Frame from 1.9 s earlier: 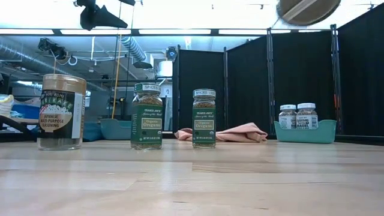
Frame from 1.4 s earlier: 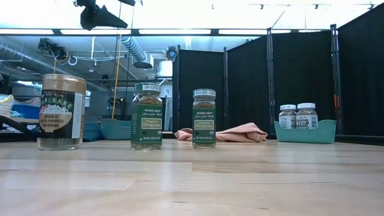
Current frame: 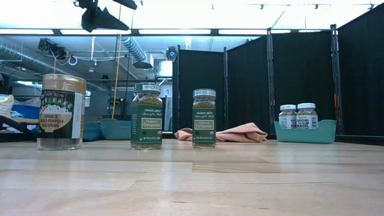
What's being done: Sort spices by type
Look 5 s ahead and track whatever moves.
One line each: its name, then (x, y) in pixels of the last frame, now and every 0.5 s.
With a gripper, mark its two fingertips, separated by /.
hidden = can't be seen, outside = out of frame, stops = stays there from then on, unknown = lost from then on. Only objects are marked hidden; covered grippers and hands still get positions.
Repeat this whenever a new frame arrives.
robot's left gripper: (129, 29)/(137, 9) (130, 31)/(139, 11) (130, 31)/(139, 11) (130, 31)/(139, 11) (130, 31)/(139, 11) (130, 31)/(139, 11) (130, 31)/(139, 11) (130, 31)/(139, 11) (130, 31)/(139, 11) (130, 31)/(135, 8) (110, 43)/(106, 12)
robot's right gripper: outside outside outside outside outside outside outside outside outside outside/(382, 47) (337, 35)/(343, 45)

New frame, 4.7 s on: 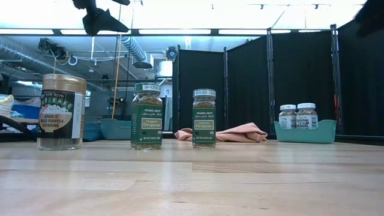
furikake seasoning jar: (62, 112) (62, 112) (62, 112) (62, 112) (62, 112) (62, 112) (67, 113) (79, 114) (82, 115) (86, 115) (89, 115)
robot's left gripper: (129, 31)/(130, 5) (104, 47)/(100, 19) (90, 60)/(79, 37) (74, 47)/(64, 25) (61, 51)/(47, 32) (54, 87)/(37, 74) (54, 127)/(43, 116) (67, 122)/(62, 108) (69, 120)/(65, 108) (76, 118)/(73, 109) (79, 115)/(75, 105)
robot's right gripper: (359, 33)/(360, 45) (331, 34)/(339, 45) (325, 35)/(335, 46) (323, 41)/(333, 50) (317, 49)/(329, 57) (309, 55)/(324, 63) (300, 62)/(318, 70) (282, 71)/(301, 76) (262, 71)/(281, 76) (257, 71)/(275, 76) (256, 70)/(275, 76)

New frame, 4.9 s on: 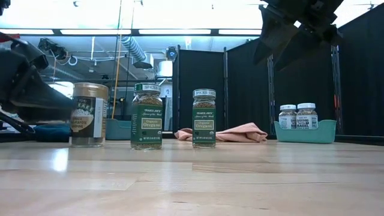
furikake seasoning jar: (89, 115) (89, 115) (89, 115) (92, 113) (96, 109) (101, 105) (117, 80) (136, 51) (143, 47) (150, 43) (159, 43)
green-label oregano jar: (146, 116) (146, 116) (146, 116) (146, 116) (146, 116) (146, 116) (152, 117) (160, 117) stops
robot's left gripper: (78, 117)/(75, 107) (81, 121)/(75, 114) (91, 123)/(88, 121) (98, 120)/(96, 119) (99, 122)/(100, 121) (106, 116)/(107, 111) (126, 86)/(122, 73) (148, 64)/(144, 49) (160, 54)/(159, 38) (159, 56)/(159, 40) (164, 55)/(165, 39)
robot's right gripper: (256, 70)/(275, 76) (252, 70)/(272, 76) (250, 68)/(270, 76) (249, 69)/(268, 76) (248, 68)/(268, 76) (233, 56)/(252, 64) (195, 13)/(205, 22) outside outside outside outside/(184, 0)

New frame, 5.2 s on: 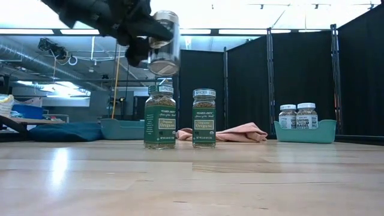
furikake seasoning jar: (164, 44) (195, 38) (196, 35) (196, 37) stops
robot's left gripper: (172, 56)/(173, 39) (201, 50)/(202, 34) (201, 48)/(204, 33) (201, 49)/(204, 35) (200, 50)/(204, 36) stops
robot's right gripper: outside outside/(206, 2) outside/(203, 9) outside/(203, 10) outside/(198, 1) outside/(200, 2) outside/(197, 2) outside/(199, 12) (192, 6)/(194, 24) (193, 16)/(195, 31) (193, 23)/(196, 35)

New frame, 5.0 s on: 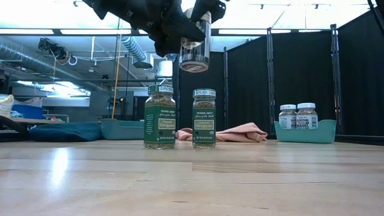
furikake seasoning jar: (195, 40) (197, 42) (199, 44) (201, 45) (203, 43) (212, 28) (243, 8) (276, 4) (282, 2) hidden hidden
robot's left gripper: (199, 52)/(204, 39) (199, 52)/(204, 39) (197, 56)/(201, 42) (183, 55)/(184, 41) (147, 53)/(149, 38) (139, 54)/(140, 36) (139, 52)/(141, 35) (141, 49)/(143, 31) stops
robot's right gripper: (193, 23)/(196, 35) (194, 22)/(196, 34) (197, 26)/(200, 37) (197, 26)/(200, 38) (200, 27)/(203, 39) (208, 4)/(208, 21) outside outside outside outside outside

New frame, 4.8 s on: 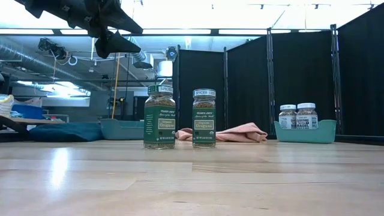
robot's left gripper: (141, 50)/(143, 32) (141, 50)/(143, 33) (140, 52)/(142, 34) (139, 53)/(143, 37) (139, 54)/(143, 39) stops

